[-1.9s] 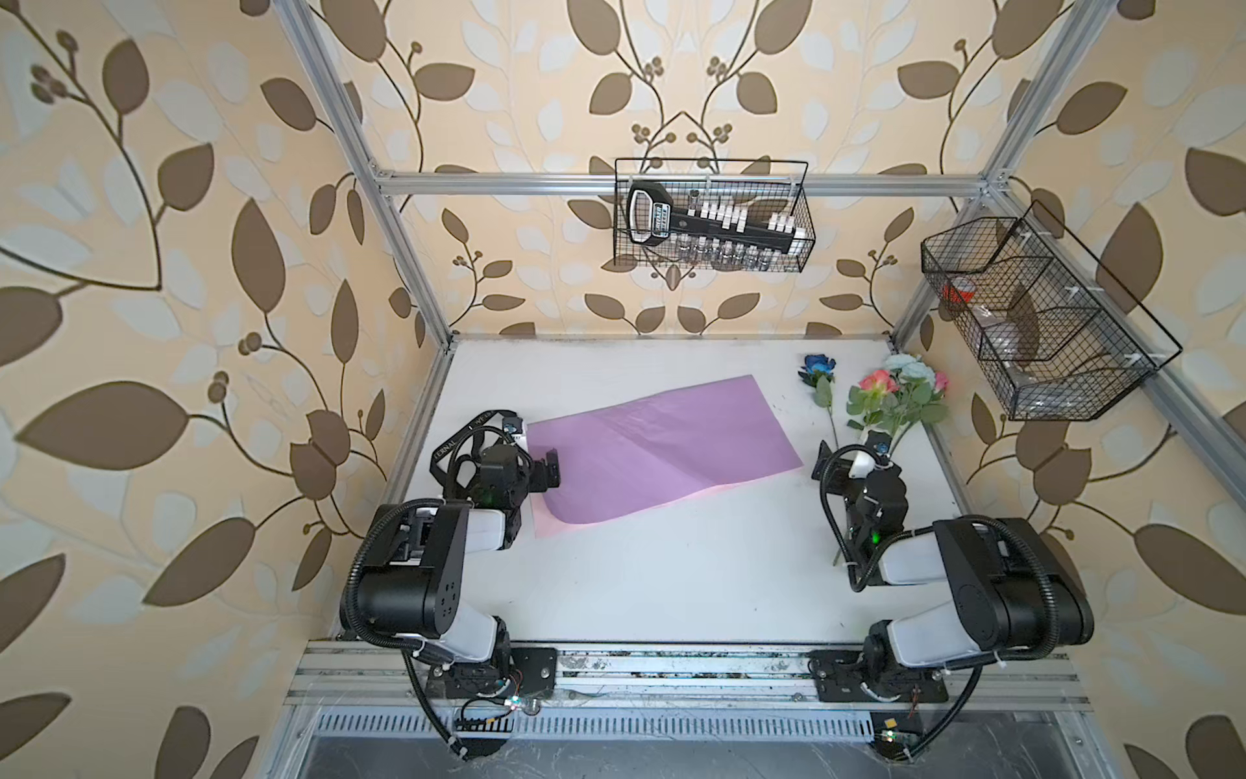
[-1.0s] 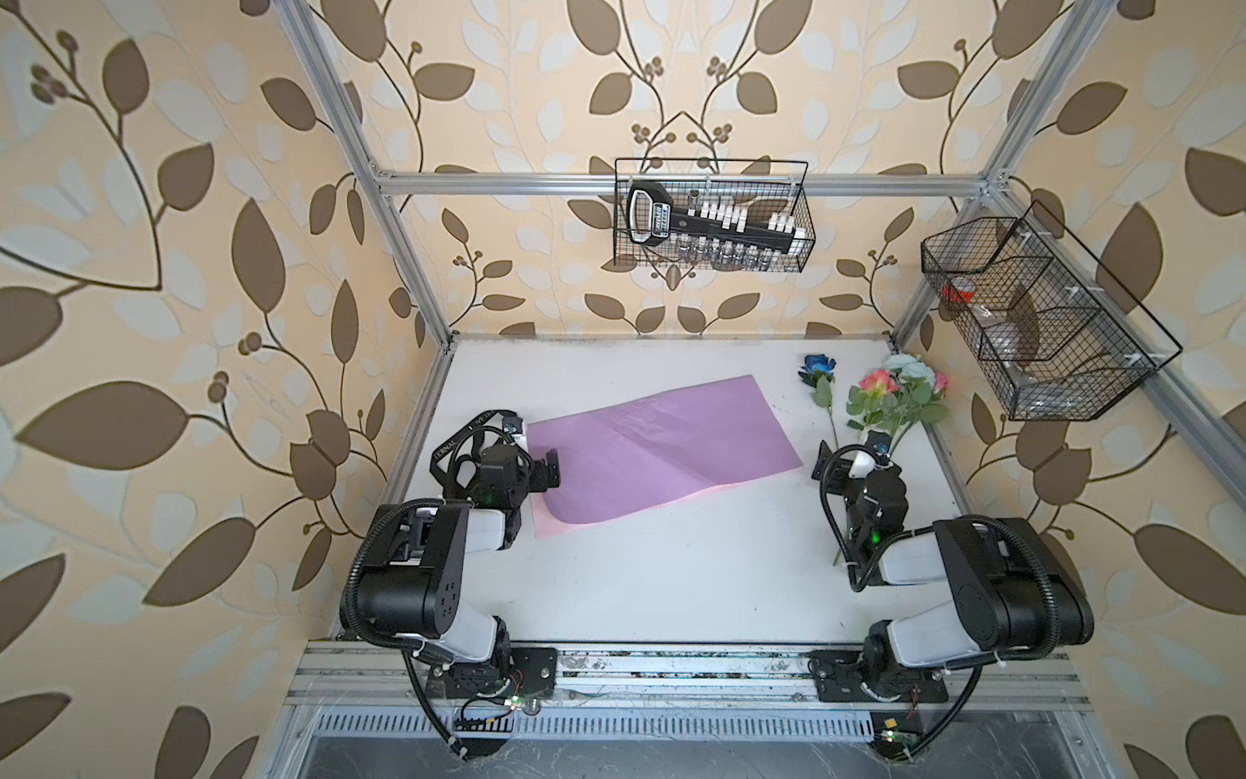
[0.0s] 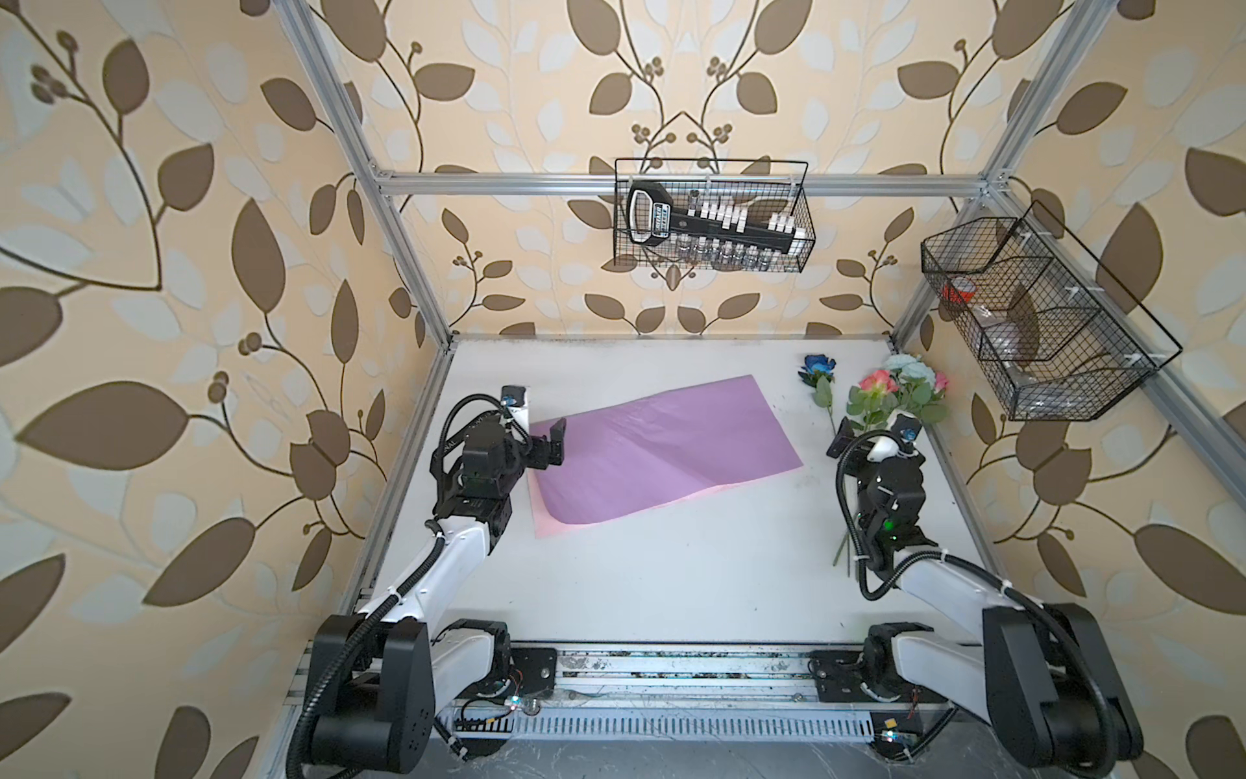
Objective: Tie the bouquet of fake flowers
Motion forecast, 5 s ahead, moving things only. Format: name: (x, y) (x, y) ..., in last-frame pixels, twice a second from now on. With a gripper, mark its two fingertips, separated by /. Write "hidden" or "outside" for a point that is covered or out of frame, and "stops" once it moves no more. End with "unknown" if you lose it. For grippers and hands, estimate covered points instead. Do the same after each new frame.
robot's left gripper: (520, 412)/(567, 422) (582, 459)/(598, 505) (548, 481)/(556, 534) (554, 482)/(556, 532) (563, 506)/(563, 506) (607, 462)/(607, 463) (619, 435)/(619, 435) (566, 476)/(606, 480) (571, 560)/(603, 548) (599, 544)/(608, 540) (614, 453)/(614, 453)
robot's right gripper: (845, 419)/(897, 435) (866, 417)/(914, 444) (876, 421)/(922, 454) (883, 421)/(927, 455) (902, 426)/(945, 465) (884, 429)/(926, 465) (815, 436)/(859, 457) (786, 460)/(831, 473) (788, 456)/(833, 469) (787, 455)/(832, 468) (775, 467)/(817, 478)

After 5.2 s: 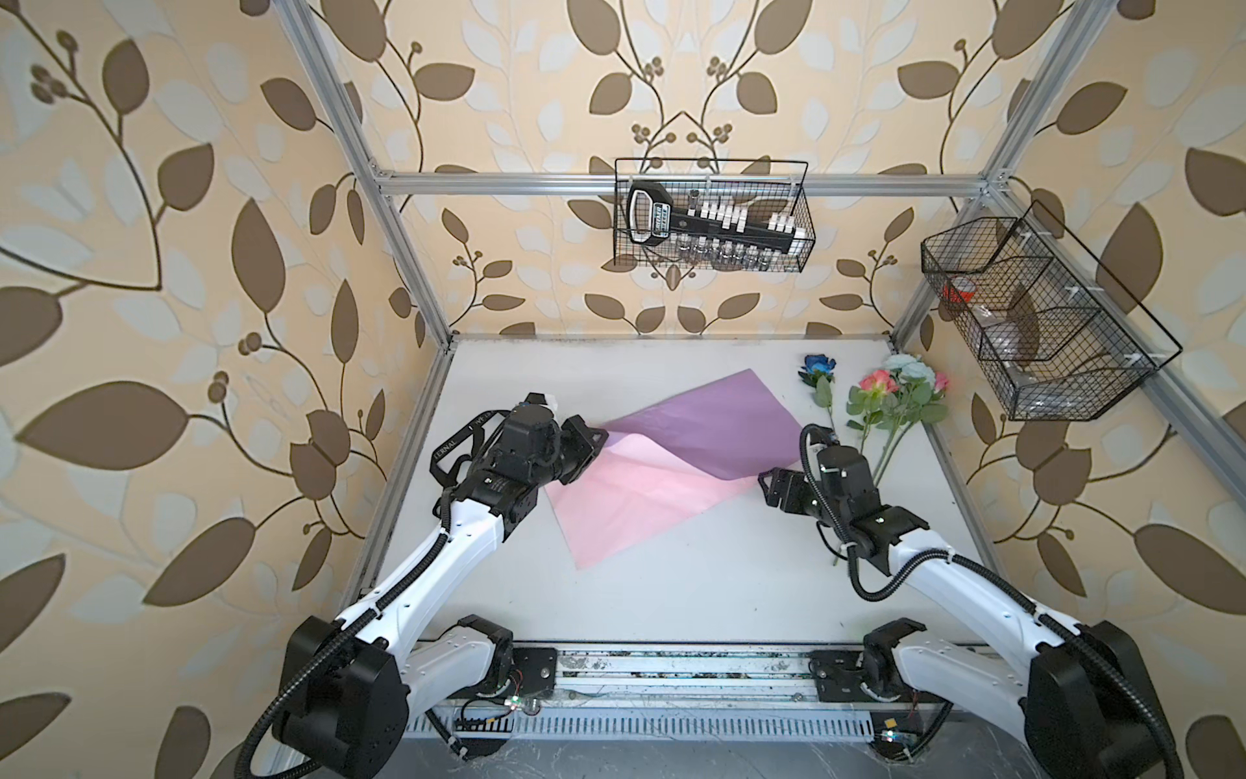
pink and purple wrapping paper: (672, 462) (665, 451) (649, 448) (626, 458) (627, 464) (631, 464) (654, 479) (659, 478) (670, 465) stops
robot's left gripper: (605, 431)/(606, 431) (588, 411)/(588, 411) (569, 399)/(569, 399) (510, 366)/(510, 366) (507, 380)/(507, 380) (505, 395)/(505, 395) (506, 412)/(506, 412) (504, 410)/(504, 409) (504, 450)/(515, 408) (520, 448)/(553, 416) (614, 490)/(648, 488)
robot's right gripper: (758, 479)/(794, 484) (707, 500)/(733, 497) (682, 455)/(706, 453) (695, 463)/(715, 463) (732, 483)/(751, 485) (747, 471)/(770, 474) (719, 453)/(742, 455) (733, 425)/(753, 431) (744, 408)/(763, 414) (801, 416)/(822, 423) (859, 449)/(880, 460)

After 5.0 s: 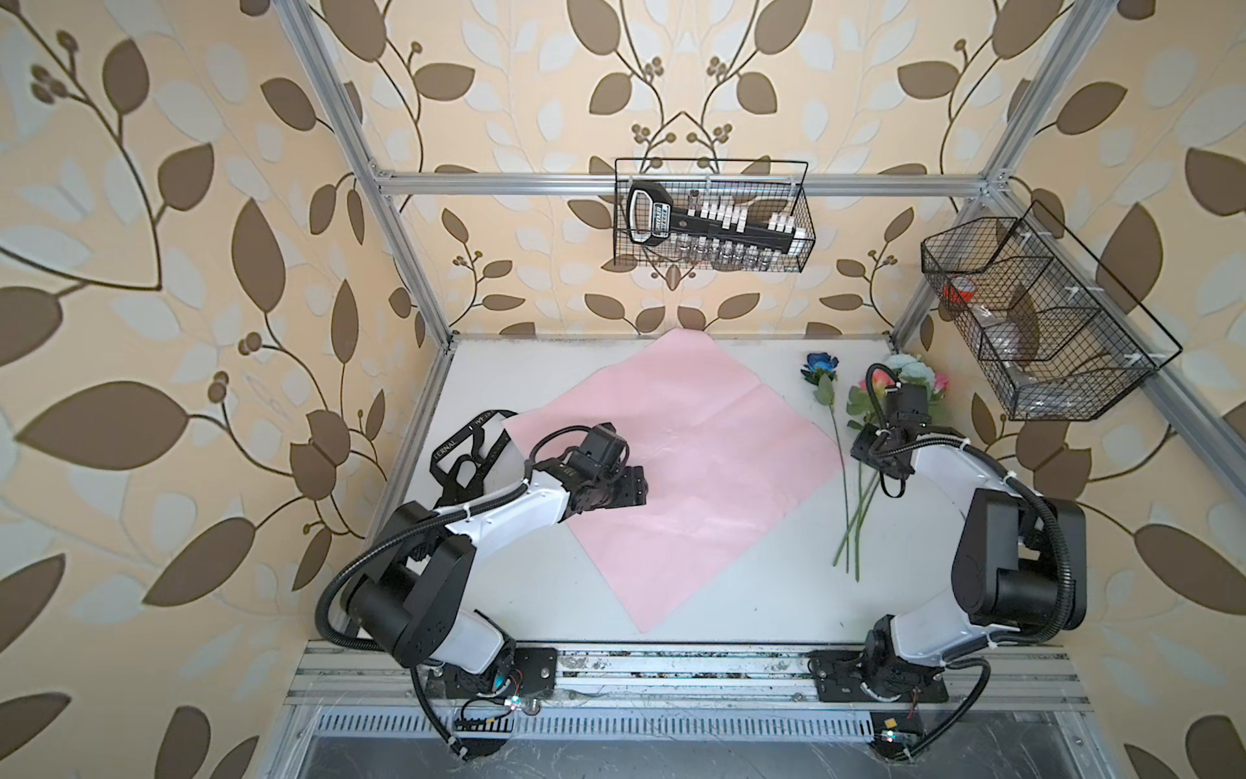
peach fake rose: (864, 456) (864, 456) (866, 454) (844, 429) (750, 407) (670, 396) stops
robot's left gripper: (614, 490)/(648, 488) (633, 532)/(661, 533) (640, 554)/(667, 556) (632, 522)/(678, 525) (560, 490)/(609, 478) (548, 503)/(594, 485) stops
robot's right gripper: (859, 449)/(880, 460) (850, 461)/(866, 470) (858, 461)/(860, 461) (866, 435)/(867, 436) (717, 407)/(718, 407) (658, 386)/(659, 386) (661, 398)/(662, 398) (654, 405)/(668, 409) (678, 391)/(699, 398) (818, 439)/(840, 450) (839, 450)/(857, 461)

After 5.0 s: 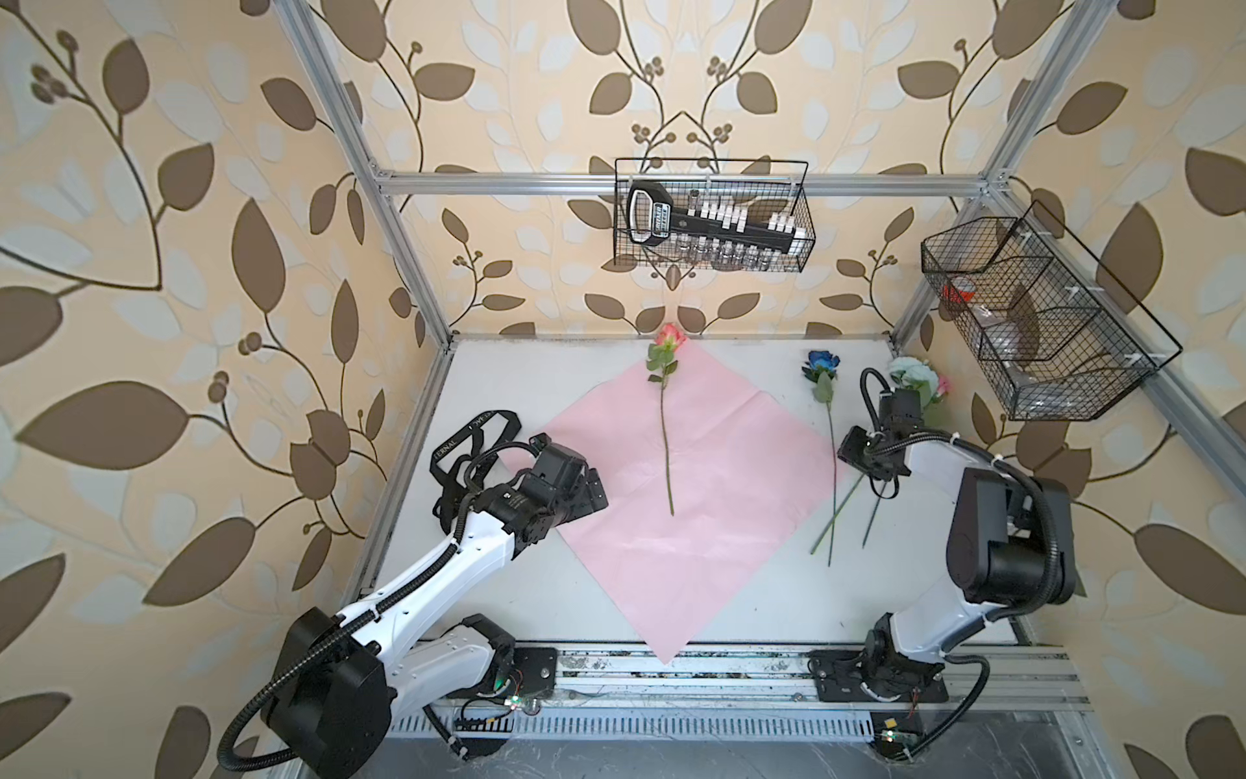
dark blue fake rose: (831, 438) (822, 434) (807, 425) (777, 418) (705, 415) (683, 413) stops
robot's right gripper: (839, 450)/(857, 461) (821, 413)/(834, 419) (824, 411)/(826, 412) (764, 387)/(765, 388) (707, 386)/(708, 386) (683, 384)/(684, 385) (677, 384)/(693, 388) (763, 389)/(784, 397) (868, 446)/(891, 458) (865, 445)/(883, 454) (866, 431)/(868, 432)

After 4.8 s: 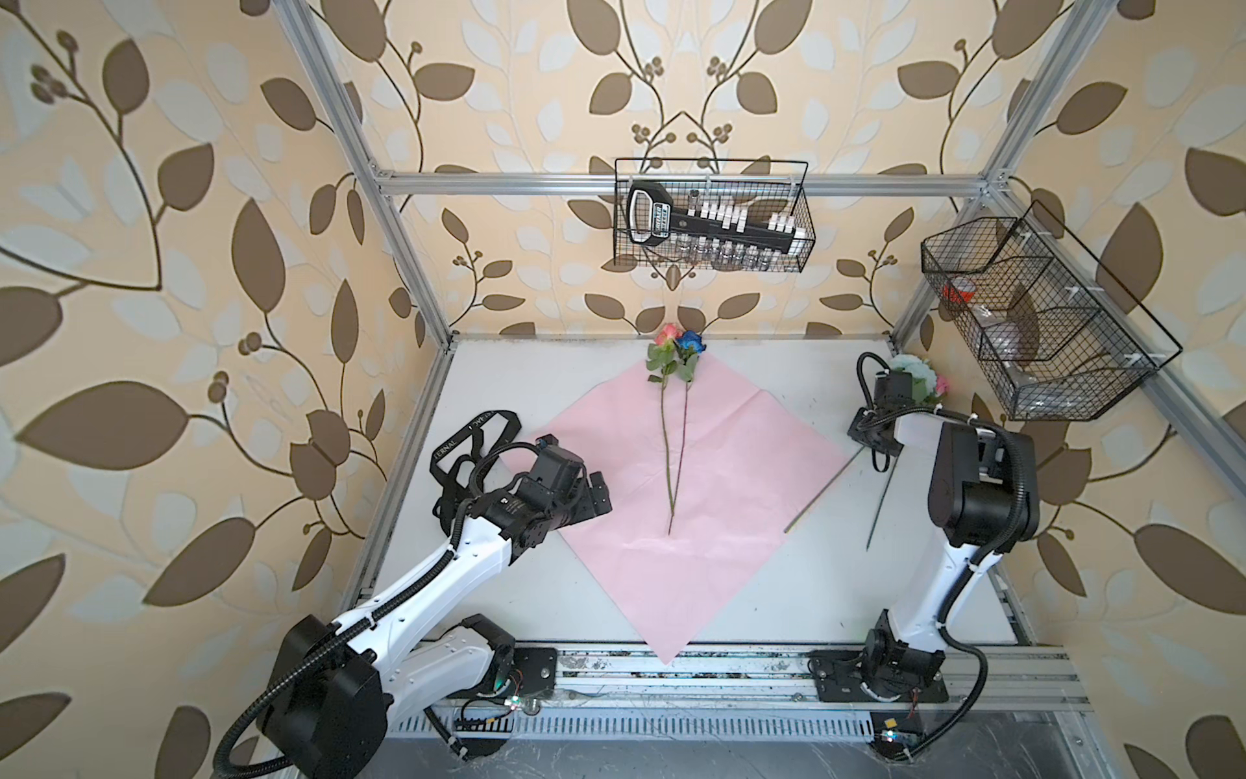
pale blue fake flower: (872, 428) (859, 425) (810, 416) (727, 407) (685, 396) (668, 399) stops
pink fake rosebud: (903, 450) (903, 454) (903, 454) (903, 454) (903, 454) (903, 454) (903, 454) (903, 454) (903, 454) (883, 438) (856, 434)
robot's right gripper: (865, 434)/(874, 438) (860, 429)/(862, 430) (823, 413)/(823, 413) (725, 407)/(726, 407) (681, 382)/(682, 383) (668, 387)/(681, 393) (705, 371)/(723, 377) (856, 423)/(885, 438) (884, 443)/(911, 460) (881, 426)/(883, 426) (850, 424)/(851, 424)

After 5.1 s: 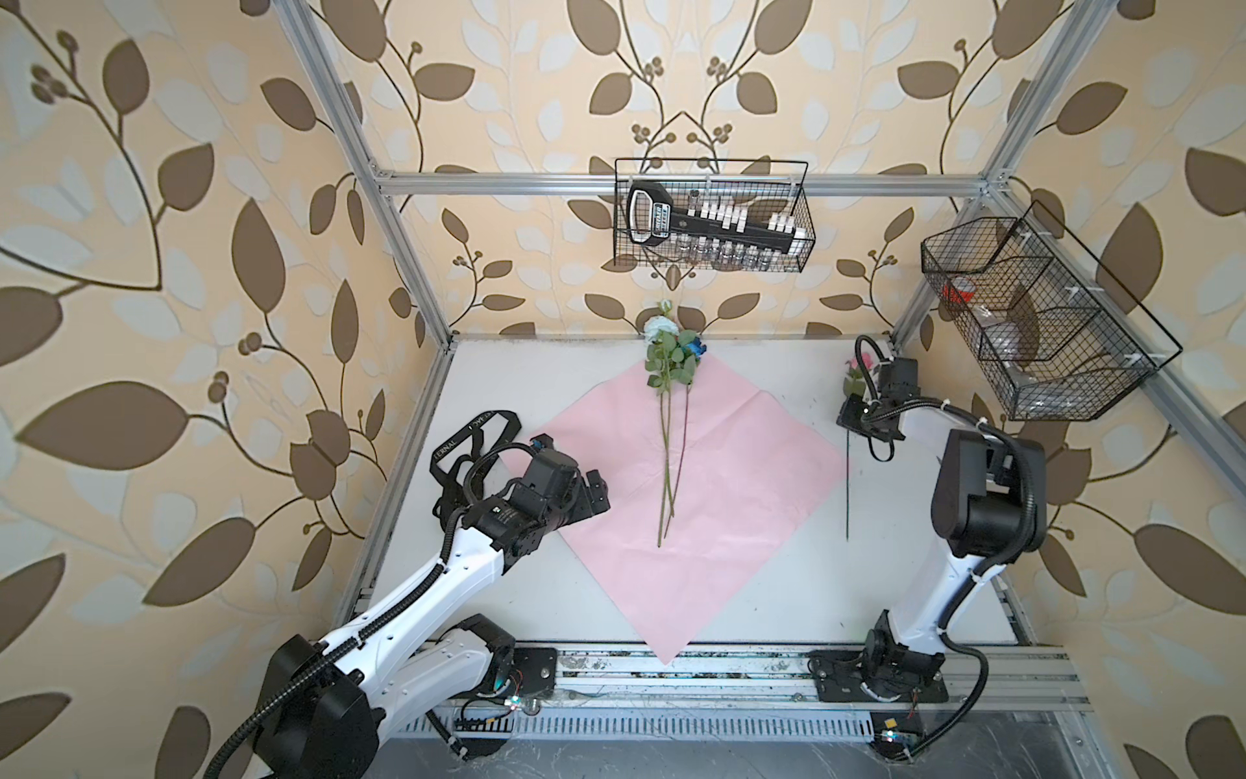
pink fake rosebud: (851, 434) (744, 429) (690, 423) stops
robot's left gripper: (560, 500)/(605, 486) (560, 503)/(605, 488) (560, 504)/(605, 489) (559, 504)/(604, 489) (555, 514)/(600, 497) (561, 569)/(604, 549) (597, 583)/(629, 563) (615, 580)/(644, 562) (614, 574)/(643, 556) (620, 561)/(648, 544) (622, 550)/(651, 533)
robot's right gripper: (846, 418)/(848, 419) (728, 408)/(729, 409) (683, 409)/(684, 409) (669, 407)/(679, 411) (663, 408)/(684, 416) (671, 444)/(711, 446) (693, 518)/(741, 508) (687, 553)/(735, 536) (667, 632)/(703, 593) (650, 646)/(682, 596) (669, 594)/(711, 559)

